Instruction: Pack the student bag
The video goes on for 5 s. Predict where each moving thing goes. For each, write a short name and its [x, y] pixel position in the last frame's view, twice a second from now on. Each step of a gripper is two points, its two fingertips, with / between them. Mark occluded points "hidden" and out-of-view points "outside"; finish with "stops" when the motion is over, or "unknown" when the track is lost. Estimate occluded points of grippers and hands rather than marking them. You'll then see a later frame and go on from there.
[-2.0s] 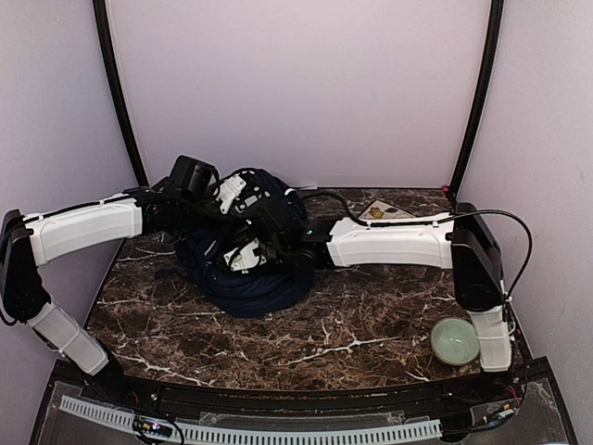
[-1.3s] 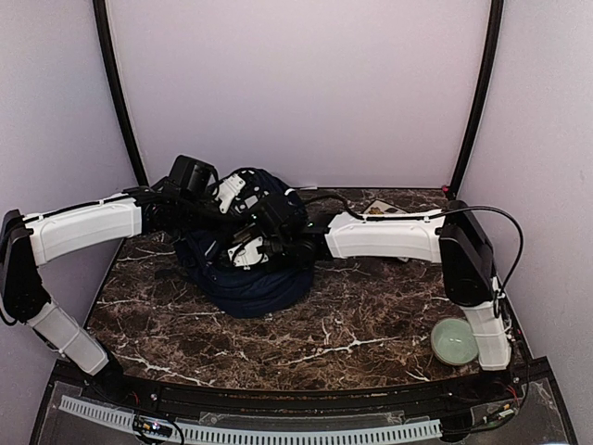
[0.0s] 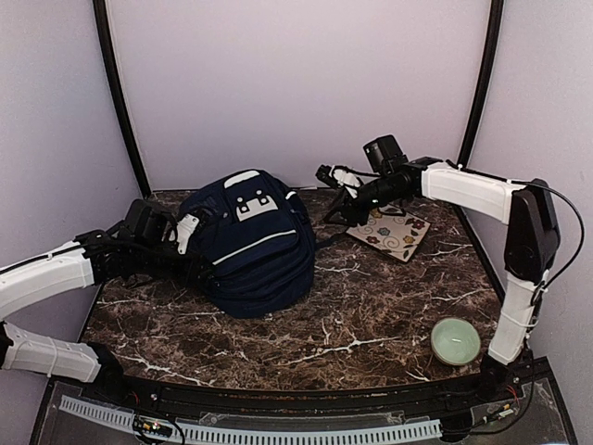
left gripper: [213, 271]/[209, 283] [214, 283]/[209, 295] [216, 285]/[212, 295] [214, 286]/[211, 294] [214, 286]/[211, 293] [220, 289]/[216, 295] [243, 299]/[239, 304] [269, 299]/[264, 304] [278, 290]/[273, 296] [259, 282]/[254, 287] [250, 280]/[245, 286]
right gripper: [325, 219]/[339, 223] [318, 233]/[330, 235] [301, 238]/[313, 241] [294, 250]/[304, 252] [293, 252]/[303, 255] [293, 260]/[300, 263] [297, 265]/[301, 268] [304, 266]/[309, 269] [311, 278]/[317, 281] [296, 292]/[305, 297] [282, 295]/[292, 301]

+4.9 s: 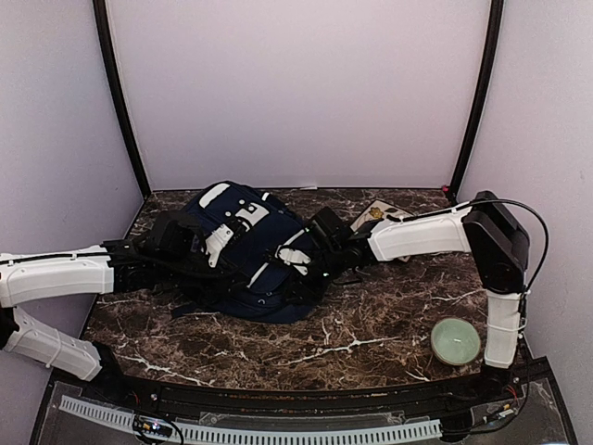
left gripper: [250, 280]/[246, 286] [249, 281]/[245, 287] [247, 288]/[242, 295] [255, 298]/[250, 305] [280, 305]/[275, 312] [290, 300]/[286, 307] [298, 297]/[296, 304] [296, 297]/[293, 303] [276, 297]/[272, 304] [235, 290]/[231, 297] [259, 288]/[255, 297]
right gripper: [284, 295]/[294, 300] [279, 296]/[288, 301] [275, 296]/[285, 300] [281, 291]/[290, 296] [291, 283]/[297, 288] [295, 280]/[301, 284] [300, 276]/[305, 280] [315, 265]/[319, 269] [322, 249]/[327, 252] [304, 261]/[309, 265] [299, 267]/[304, 270]

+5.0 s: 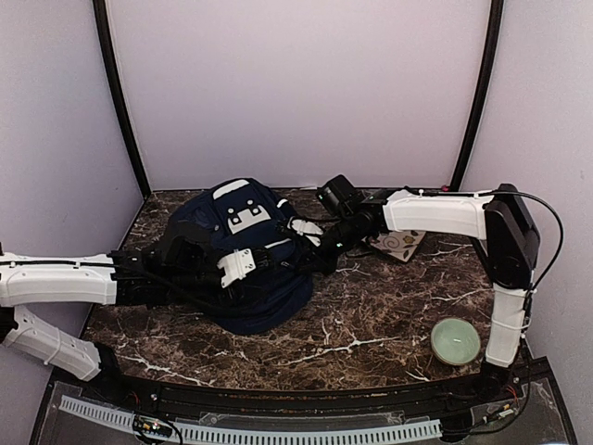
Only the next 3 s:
left gripper: [262, 288]/[258, 297] [277, 280]/[273, 287] [274, 280]/[271, 287] [272, 280]/[268, 287] [261, 273]/[257, 281] [237, 232]/[232, 245] [213, 181]/[209, 198]
right gripper: [298, 268]/[304, 271] [298, 268]/[304, 271] [301, 256]/[306, 260] [304, 245]/[308, 249] [309, 232]/[317, 236] [347, 193]/[359, 204] [384, 154]/[397, 175]

